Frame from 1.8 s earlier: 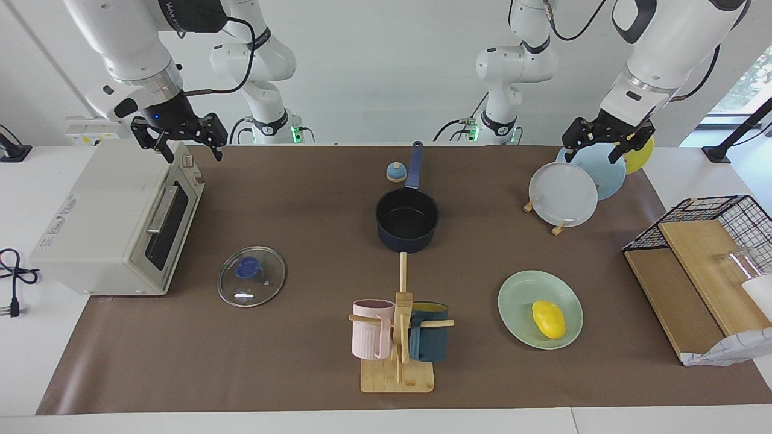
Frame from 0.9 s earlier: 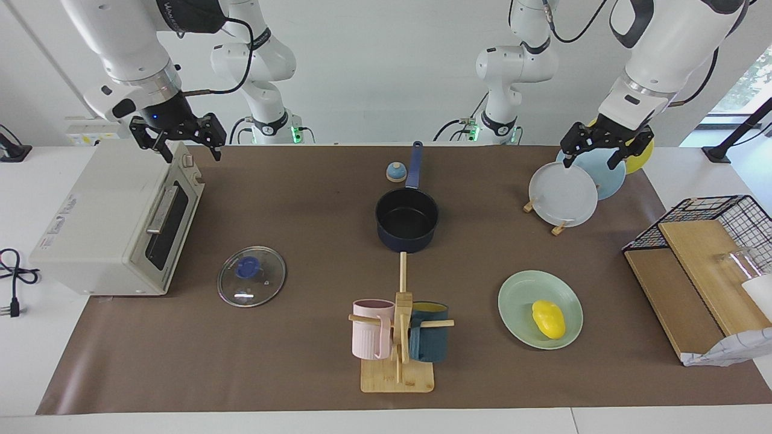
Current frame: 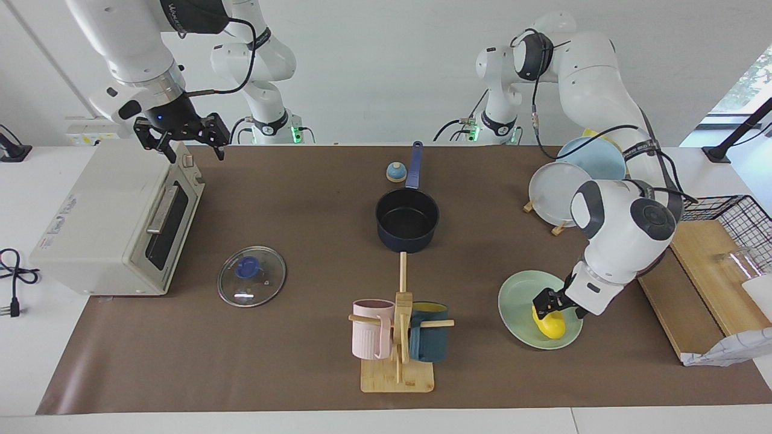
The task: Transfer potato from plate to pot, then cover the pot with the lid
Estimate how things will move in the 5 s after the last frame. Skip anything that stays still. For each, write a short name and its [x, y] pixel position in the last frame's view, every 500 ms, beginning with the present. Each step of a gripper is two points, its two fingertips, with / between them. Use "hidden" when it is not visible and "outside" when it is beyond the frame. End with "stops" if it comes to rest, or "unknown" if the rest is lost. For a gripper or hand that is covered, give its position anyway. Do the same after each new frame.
yellow potato: [549, 318] [549, 321] [550, 323] [550, 324] [553, 321] [559, 287] [498, 227] [438, 206] [416, 211] [406, 217] [404, 219]
glass lid with blue knob: [252, 276] [252, 276] [252, 276] [252, 276] [252, 276] [252, 276] [252, 276] [252, 276] [251, 275] [254, 273] [276, 265]
robot's left gripper: [543, 315]/[579, 313] [546, 325]/[583, 323] [537, 324]/[572, 322] [535, 319]/[570, 318] [539, 320]/[564, 318] [547, 300]/[573, 298] [472, 210]/[499, 205] [409, 210]/[432, 206] [397, 214]/[419, 211] [392, 221]/[413, 218] [391, 221]/[412, 219]
robot's right gripper: [175, 160]/[220, 158] [210, 192]/[253, 185] [224, 244]/[264, 234] [231, 264]/[268, 250] [230, 279]/[265, 266] [233, 282]/[268, 270] [230, 280]/[264, 268] [237, 279]/[262, 270] [238, 278]/[261, 269] [241, 276]/[264, 266] [264, 266]/[288, 257]

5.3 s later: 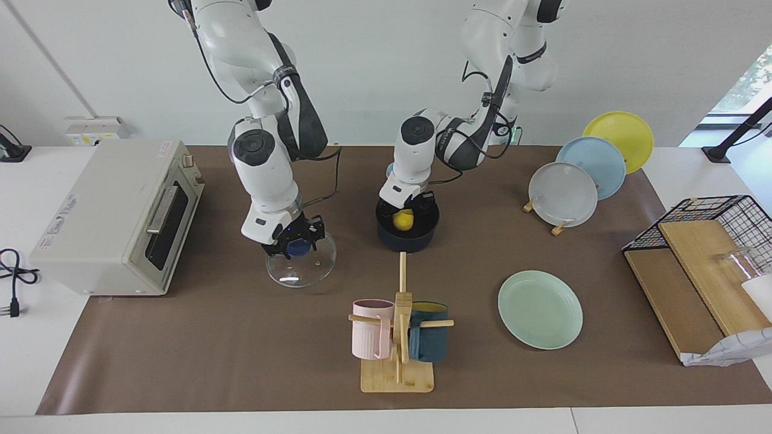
glass lid with blue knob: [300, 257] [314, 250] [378, 218] [402, 203] [405, 206] stops
robot's left gripper: [390, 221]/[419, 218] [407, 204]/[439, 200] [472, 182]/[509, 181] [554, 175]/[594, 176] [558, 163]/[598, 164] [561, 161]/[602, 161] stops
robot's right gripper: [289, 258]/[313, 249] [308, 246]/[332, 239] [364, 215]/[389, 212] [392, 199]/[415, 196] [395, 204]/[418, 201] [395, 207]/[418, 204] stops

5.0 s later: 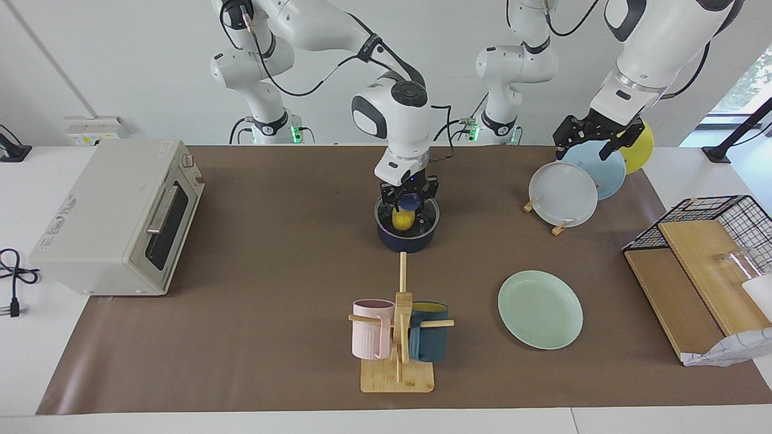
robot's right gripper: [398, 212]/[421, 209] [393, 213]/[426, 209] [361, 222]/[398, 219] [274, 202]/[316, 201] [203, 169]/[247, 170] [191, 170]/[236, 170] [180, 161]/[224, 163] [164, 156]/[208, 157] [169, 158]/[212, 158] stops

